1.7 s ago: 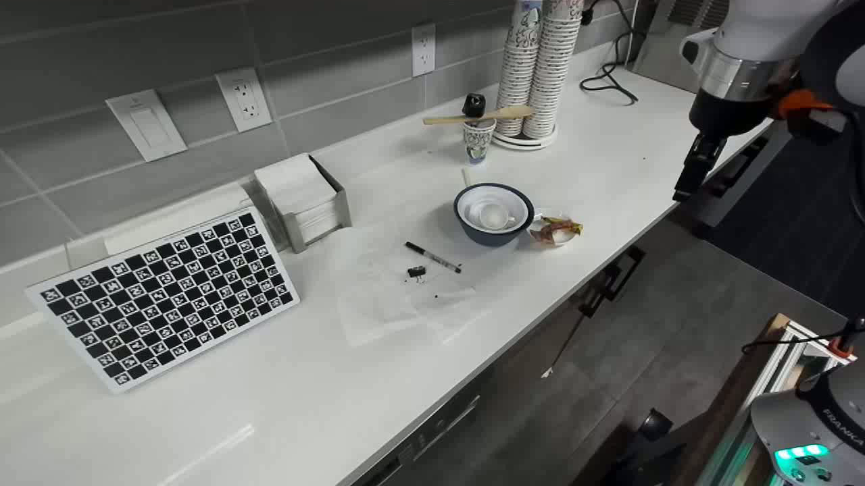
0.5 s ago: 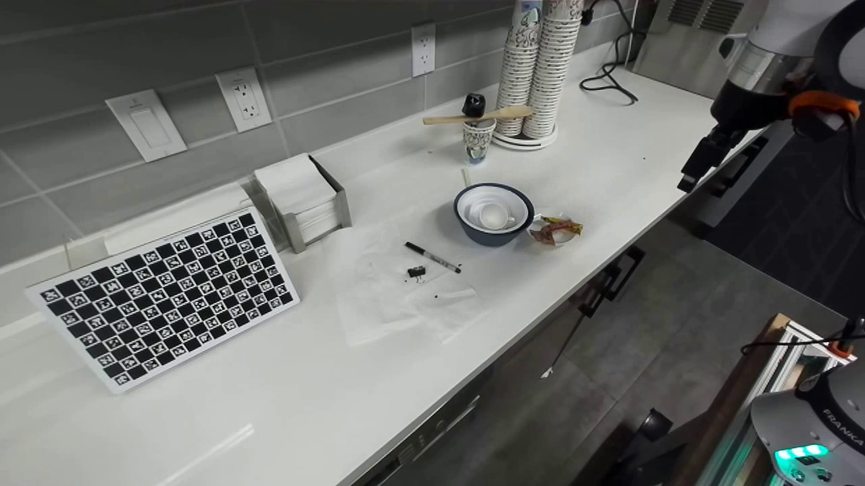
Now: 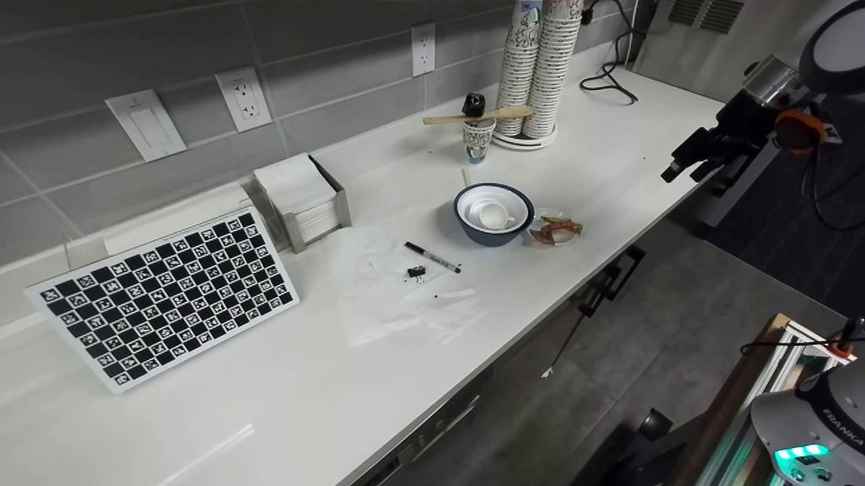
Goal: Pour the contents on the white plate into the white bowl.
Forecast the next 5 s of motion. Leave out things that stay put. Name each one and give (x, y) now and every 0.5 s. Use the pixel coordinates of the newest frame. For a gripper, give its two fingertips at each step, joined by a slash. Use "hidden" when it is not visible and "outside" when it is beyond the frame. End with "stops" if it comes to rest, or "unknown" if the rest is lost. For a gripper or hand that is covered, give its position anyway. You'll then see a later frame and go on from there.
gripper: (694, 179)/(667, 180) (682, 183)/(655, 177) (651, 183)/(635, 162) (632, 184)/(635, 162) (623, 201)/(628, 182) (590, 201)/(596, 187) (577, 206)/(577, 195) (571, 209)/(570, 201) (565, 218)/(563, 212) (556, 221)/(555, 218) (548, 223)/(547, 223)

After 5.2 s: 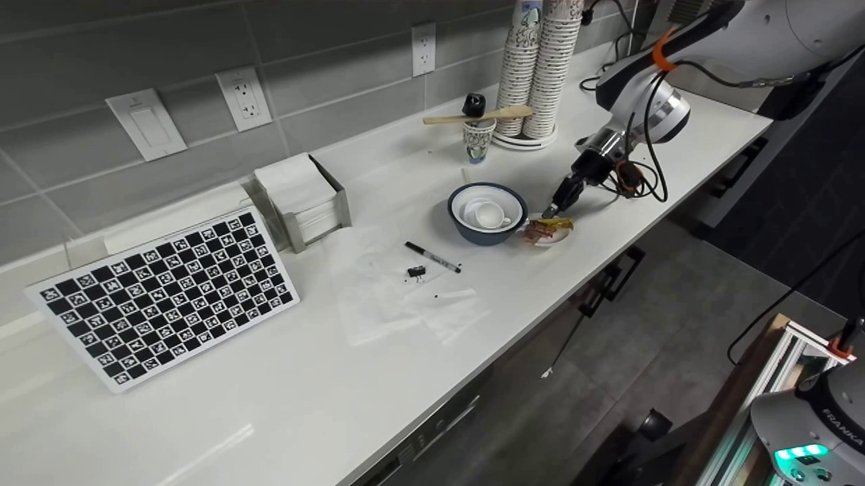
small white plate: (546, 229) (550, 209) (551, 189) (527, 181) (502, 172) (494, 169) (500, 158) (507, 151) (526, 159) (550, 169) (566, 178)
red-brown sauce packets: (539, 232) (544, 211) (545, 191) (519, 183) (494, 176) (482, 178) (483, 179) (483, 185) (485, 208) (487, 220) (487, 220)
yellow sauce packet: (556, 224) (561, 205) (562, 187) (540, 178) (518, 170) (505, 172) (503, 175) (504, 181) (499, 207) (496, 220) (496, 220)
gripper: (548, 222)/(547, 222) (560, 201)/(559, 200) (564, 183)/(563, 182) (559, 151)/(558, 149) (518, 159)/(518, 158) (508, 155)/(507, 155) (512, 145)/(511, 145) (511, 127)/(510, 128) (524, 134)/(523, 136) (570, 157)/(569, 157) (580, 171)/(579, 171)

